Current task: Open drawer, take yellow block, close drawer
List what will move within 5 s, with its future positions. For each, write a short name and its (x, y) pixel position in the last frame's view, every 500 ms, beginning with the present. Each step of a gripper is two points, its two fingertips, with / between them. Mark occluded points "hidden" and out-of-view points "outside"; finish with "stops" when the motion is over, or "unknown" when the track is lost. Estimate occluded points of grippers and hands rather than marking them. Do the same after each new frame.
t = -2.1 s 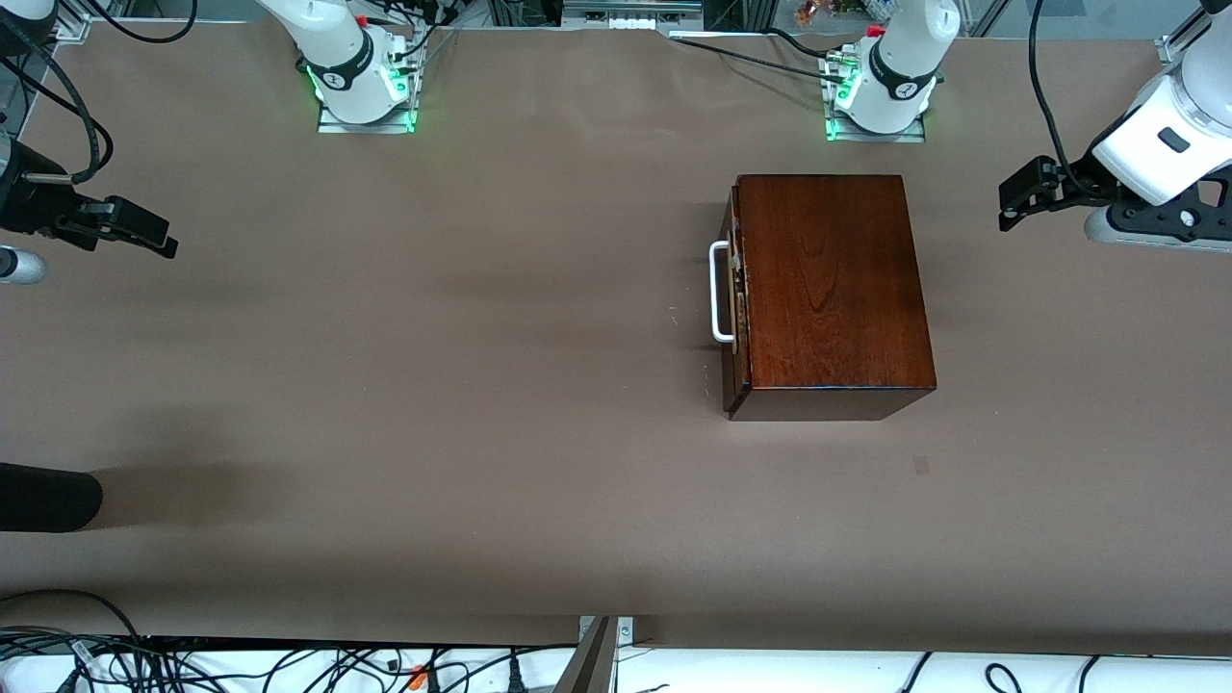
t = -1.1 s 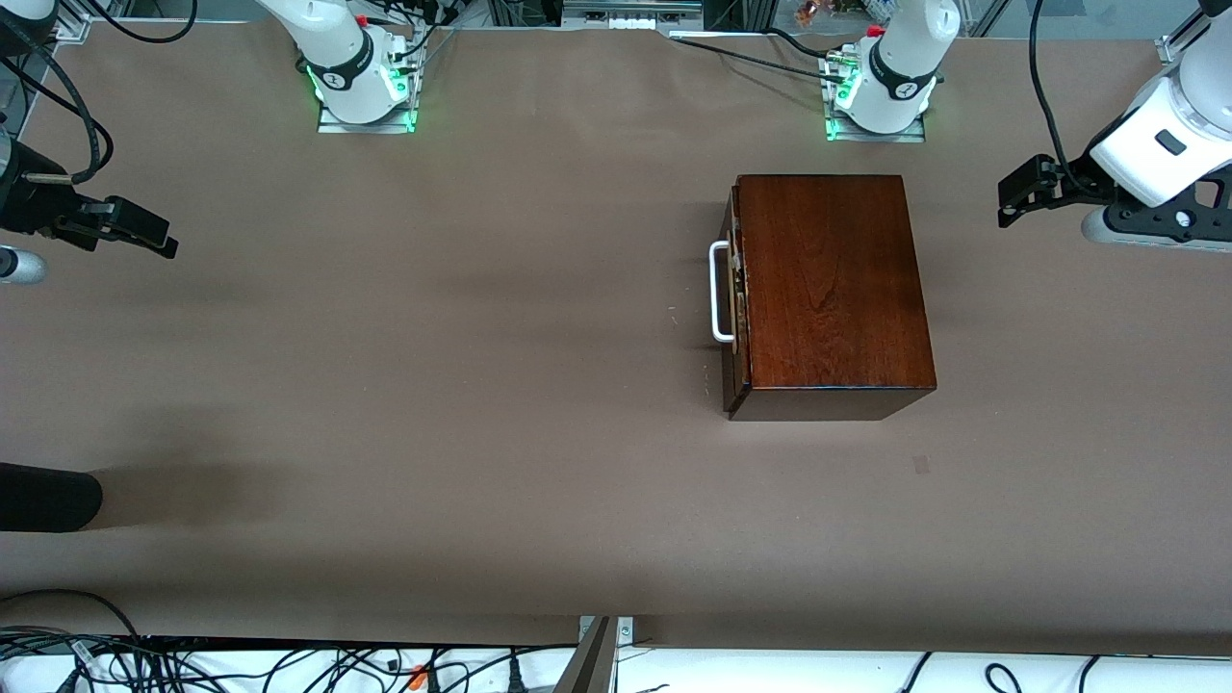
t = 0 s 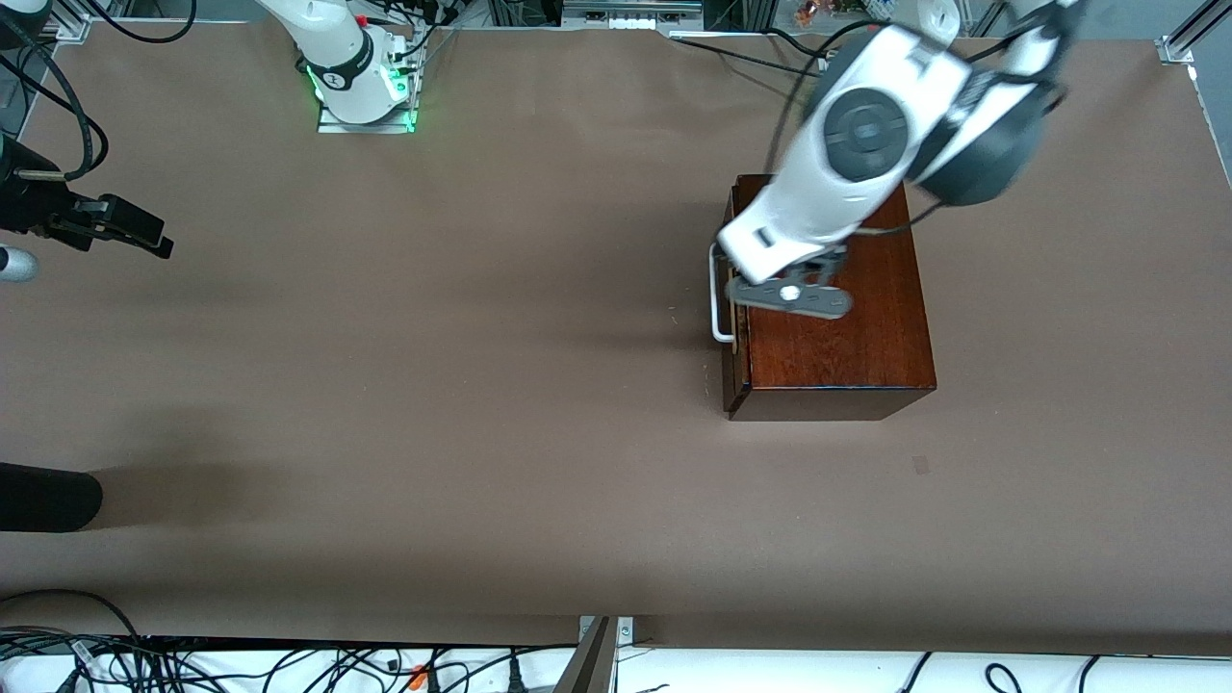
wooden drawer with white handle: (807, 293) (807, 293) (807, 293) (807, 293) (807, 293) (807, 293) (803, 293) (796, 293) (784, 293) (773, 293) (762, 293)
robot's left gripper: (732, 260)/(797, 271) (657, 278)/(715, 287) (669, 291)/(724, 299) (676, 279)/(729, 284) (676, 275)/(727, 281) (674, 278)/(723, 282) (670, 283)/(719, 286) (656, 287)/(706, 288) (640, 290)/(690, 290) (629, 287)/(680, 289) (621, 287)/(672, 289)

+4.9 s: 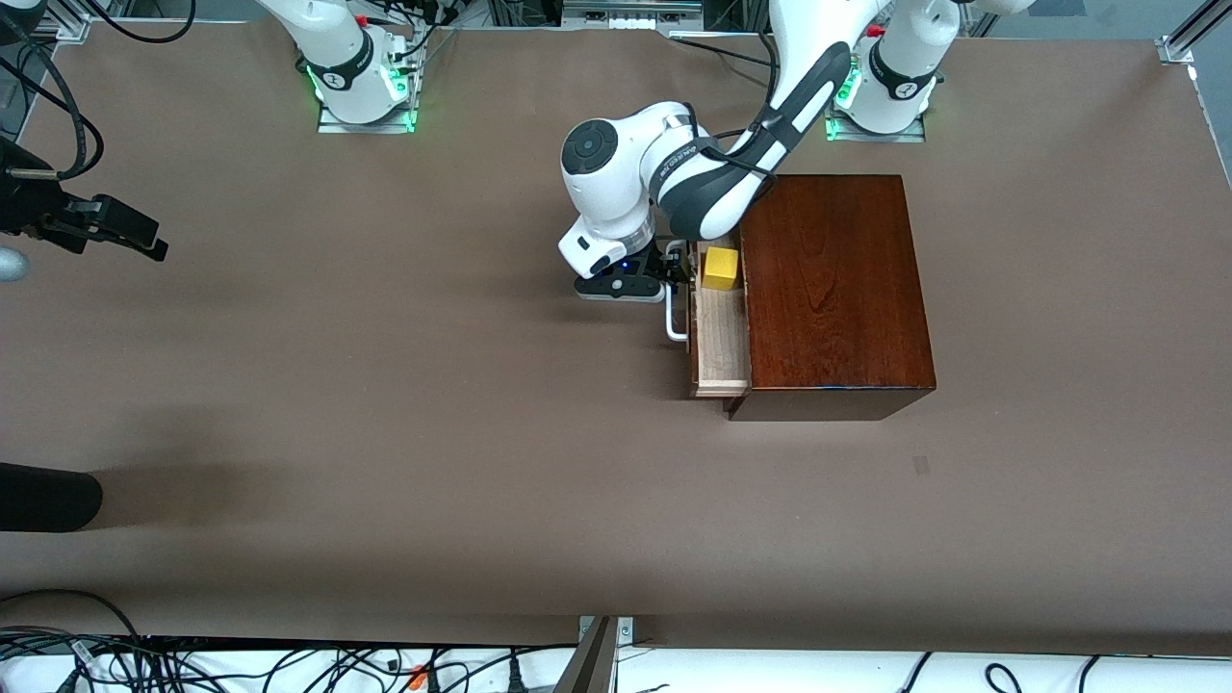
robot's left gripper: (621, 286)/(672, 289) (620, 287)/(671, 289) (616, 286)/(667, 288) (609, 286)/(661, 287) (605, 276)/(658, 278) (660, 263)/(723, 263) (821, 265)/(899, 270) (972, 250)/(1055, 259) (1019, 246)/(1097, 257) (1034, 247)/(1113, 256) (1047, 247)/(1126, 254)
robot's right gripper: (86, 246)/(160, 253) (86, 246)/(160, 253) (86, 246)/(160, 253) (86, 247)/(160, 254) (84, 247)/(159, 254) (80, 241)/(153, 254) (97, 215)/(165, 238) (186, 196)/(245, 234) (399, 144)/(438, 197) (563, 152)/(576, 210) (648, 183)/(647, 237)

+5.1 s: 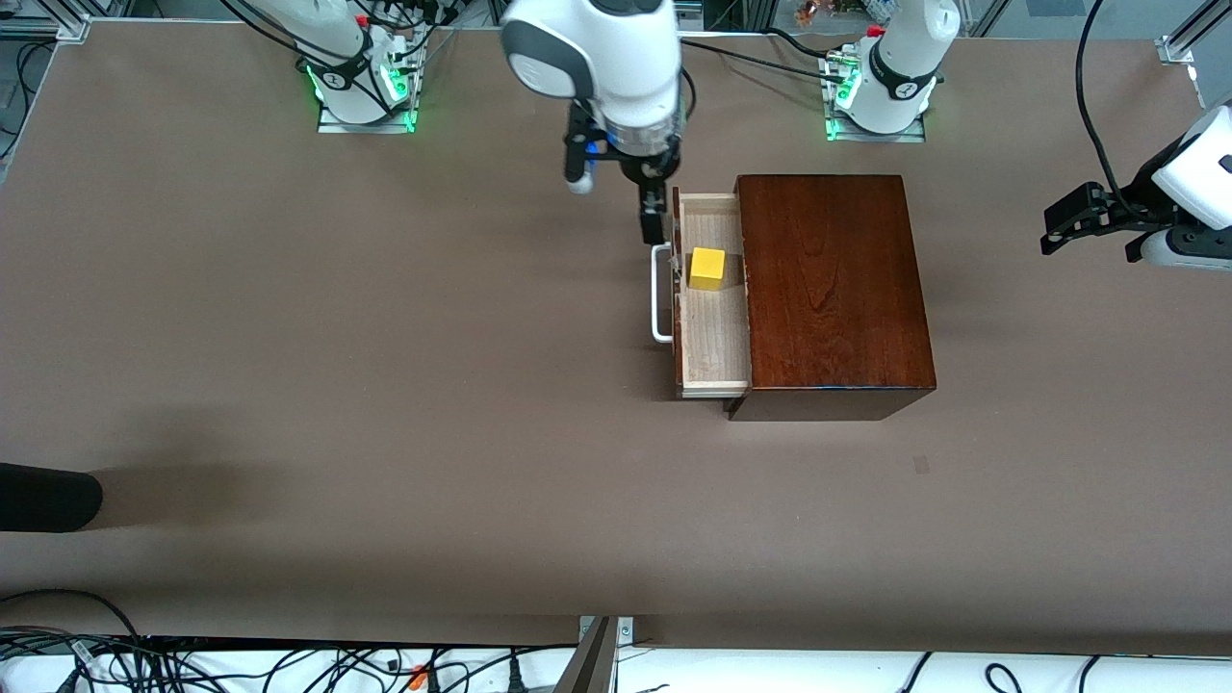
yellow block: (706, 268) (706, 268) (706, 268) (706, 268) (715, 266) (708, 241) (626, 211) (501, 223) (327, 252) (235, 291) (235, 313)
robot's left gripper: (1047, 247)/(1126, 254) (1047, 246)/(1127, 254) (1046, 246)/(1126, 254) (1044, 246)/(1123, 254) (1038, 245)/(1118, 254) (1027, 243)/(1108, 254) (989, 217)/(1068, 243) (906, 217)/(970, 260) (776, 184)/(814, 243) (663, 222)/(671, 282) (637, 265)/(625, 317)
robot's right gripper: (657, 189)/(656, 241) (697, 213)/(699, 264) (703, 234)/(703, 284) (703, 244)/(702, 293) (707, 259)/(706, 288) (711, 227)/(709, 259) (618, 191)/(620, 227) (503, 201)/(518, 238) (296, 241)/(324, 273) (204, 289)/(236, 310) (212, 307)/(241, 318)

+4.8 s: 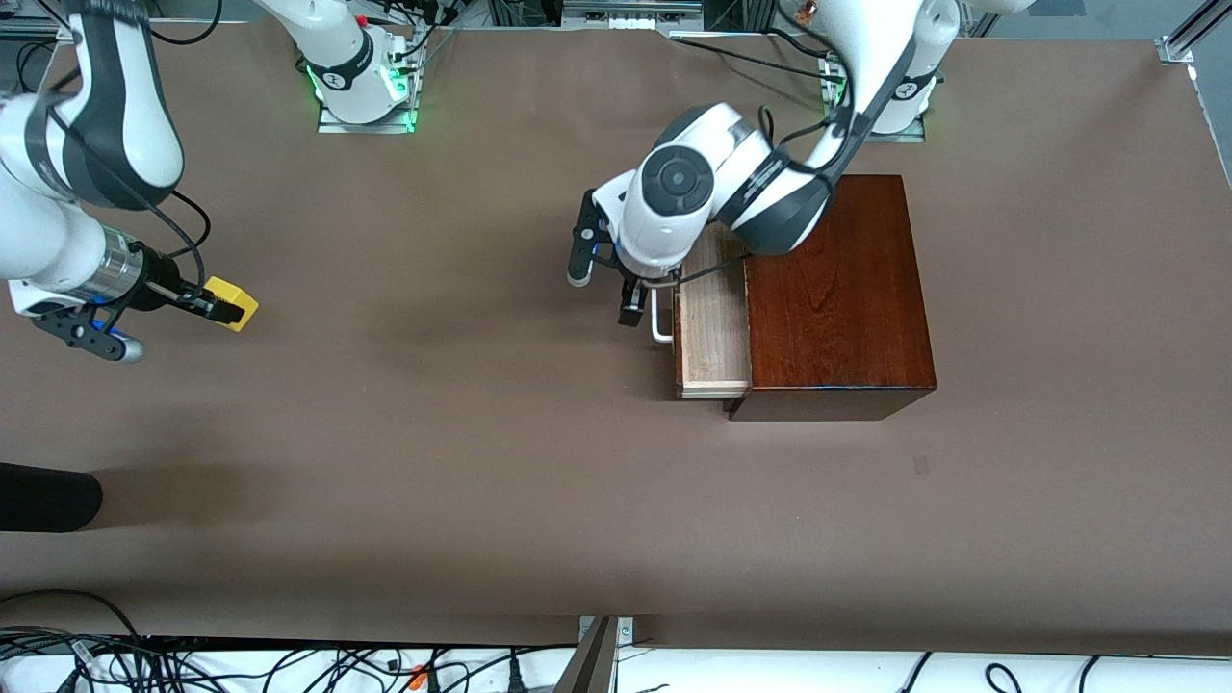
wooden drawer with white handle: (747, 293) (747, 293) (765, 293) (787, 293) (799, 293) (805, 293) stops
yellow block: (229, 304) (249, 331) (268, 326) (302, 315) (327, 312) stops
robot's left gripper: (637, 258)/(627, 312) (645, 266)/(630, 317) (659, 266)/(645, 317) (693, 268)/(681, 320) (705, 272)/(694, 325) (714, 273)/(703, 326) (721, 273)/(711, 327) (715, 273)/(709, 328) (722, 248)/(738, 307) (834, 235)/(880, 289) (970, 233)/(1050, 247)
robot's right gripper: (207, 301)/(236, 315) (228, 331)/(257, 336) (248, 334)/(276, 336) (279, 317)/(306, 318) (316, 313)/(342, 313) (299, 316)/(346, 315) (218, 305)/(275, 301) (131, 256)/(199, 252) (100, 213)/(176, 211) (92, 207)/(170, 206) (91, 207)/(168, 206)

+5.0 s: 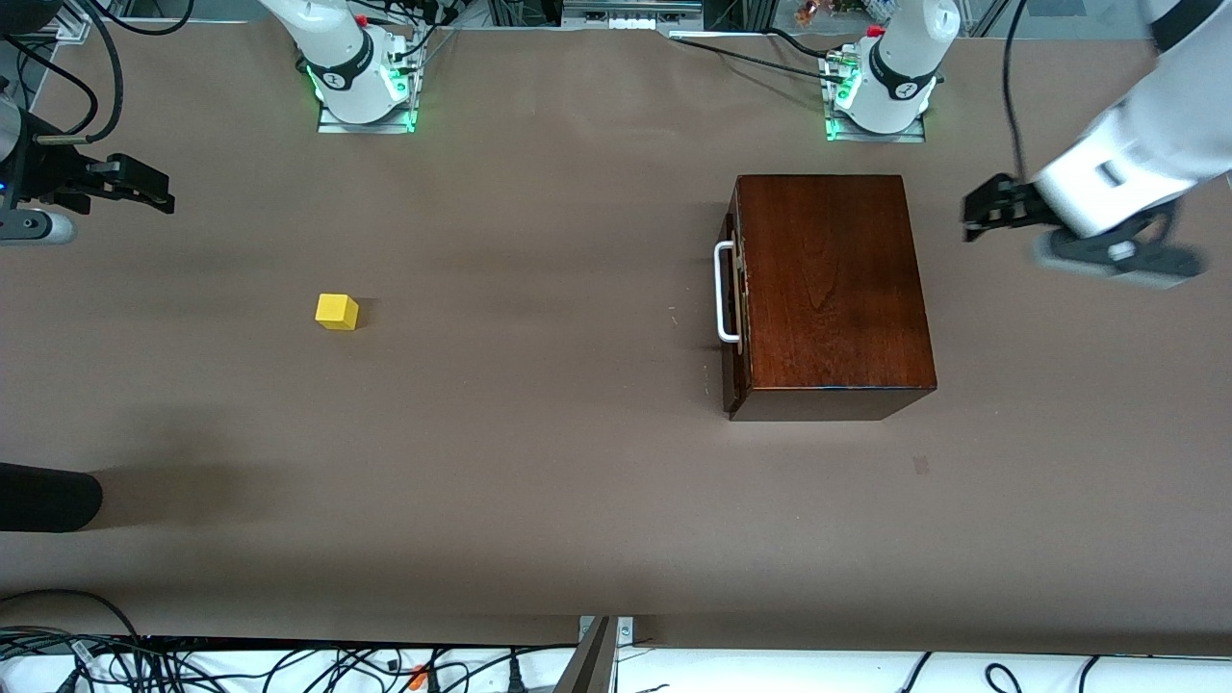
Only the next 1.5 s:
robot's left gripper: (968, 234)/(1048, 248) (1047, 213)/(1128, 208) (1060, 217)/(1141, 215) (1049, 224)/(1128, 224)

